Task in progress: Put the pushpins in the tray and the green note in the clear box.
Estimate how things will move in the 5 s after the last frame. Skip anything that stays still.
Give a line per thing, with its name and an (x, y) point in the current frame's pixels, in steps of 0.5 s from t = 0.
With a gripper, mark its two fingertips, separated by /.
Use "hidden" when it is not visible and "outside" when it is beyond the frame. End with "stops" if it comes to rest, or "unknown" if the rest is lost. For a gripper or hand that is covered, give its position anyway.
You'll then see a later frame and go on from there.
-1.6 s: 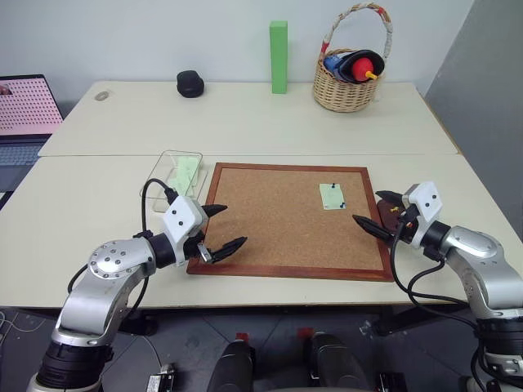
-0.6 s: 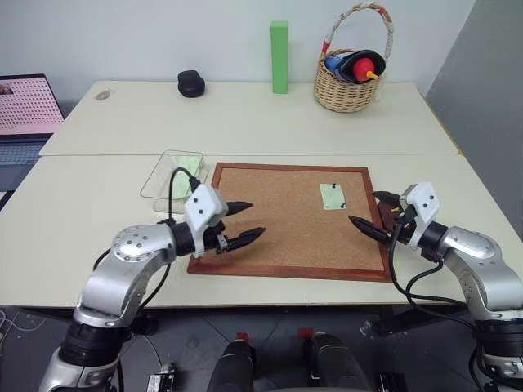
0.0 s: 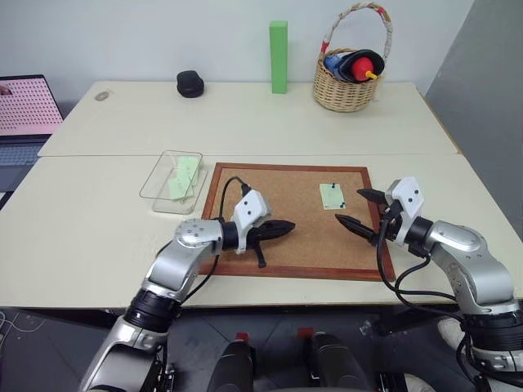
black pushpin: (333, 185) (333, 185) (333, 185) (333, 185) (337, 181) (345, 170) (391, 197) (392, 215) hidden hidden hidden
right gripper: (334, 215)/(356, 191) (331, 204)/(348, 187) (327, 193)/(341, 183) (329, 187)/(334, 183) (334, 181)/(336, 179) (343, 169)/(345, 167) (388, 196)/(390, 195) (388, 216)/(393, 211) (379, 217)/(394, 203) (355, 201)/(373, 187) (332, 205)/(346, 194)

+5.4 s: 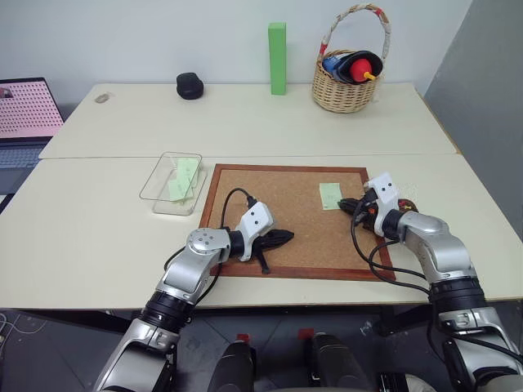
blue pushpin: (342, 204) (341, 198) (364, 197) (393, 212) hidden hidden hidden hidden hidden hidden hidden
right gripper: (337, 203)/(340, 201) (337, 195)/(339, 194) (361, 195)/(362, 193) (389, 211)/(390, 209) (392, 212)/(404, 203) (352, 201)/(370, 188) (322, 207)/(337, 193) (322, 204)/(330, 196) (321, 202)/(323, 199) (348, 201)/(349, 199) (383, 209)/(385, 207)

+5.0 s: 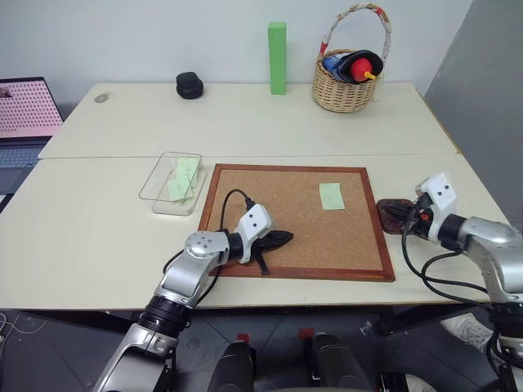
green paper note: (332, 196) (331, 196) (330, 196) (329, 195) (327, 195) (325, 195) (323, 195) (320, 192) (315, 190) (305, 186) (284, 176)
left gripper: (293, 236)/(293, 234) (293, 236)/(292, 234) (293, 235)/(292, 234) (289, 223)/(288, 221) (267, 218)/(266, 216) (265, 214)/(261, 207) (272, 208)/(262, 195) (291, 202)/(276, 185) (314, 197)/(299, 182) (311, 188)/(302, 180) (285, 179)/(279, 174)
right gripper: (383, 209)/(385, 207) (373, 202)/(383, 192) (364, 194)/(382, 177) (330, 195)/(345, 180) (322, 193)/(335, 180) (322, 187)/(331, 180) (324, 181)/(328, 178) (323, 175)/(324, 173) (319, 173)/(320, 171) (316, 175)/(318, 169) (312, 182)/(317, 166)

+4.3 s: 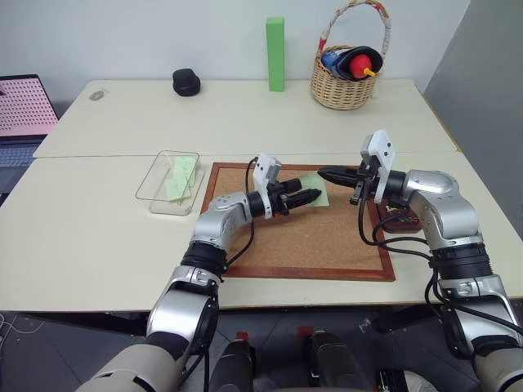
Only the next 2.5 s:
green paper note: (314, 189) (292, 180) (271, 170) (217, 151) (183, 164) (177, 180)
left gripper: (321, 191)/(311, 182) (295, 183)/(288, 176) (270, 174)/(266, 170) (213, 155)/(212, 153) (179, 160)/(175, 157) (168, 163)/(155, 154)
right gripper: (317, 172)/(319, 170) (314, 179)/(318, 167) (310, 186)/(317, 165) (299, 203)/(310, 165) (288, 210)/(296, 171) (284, 212)/(290, 173)

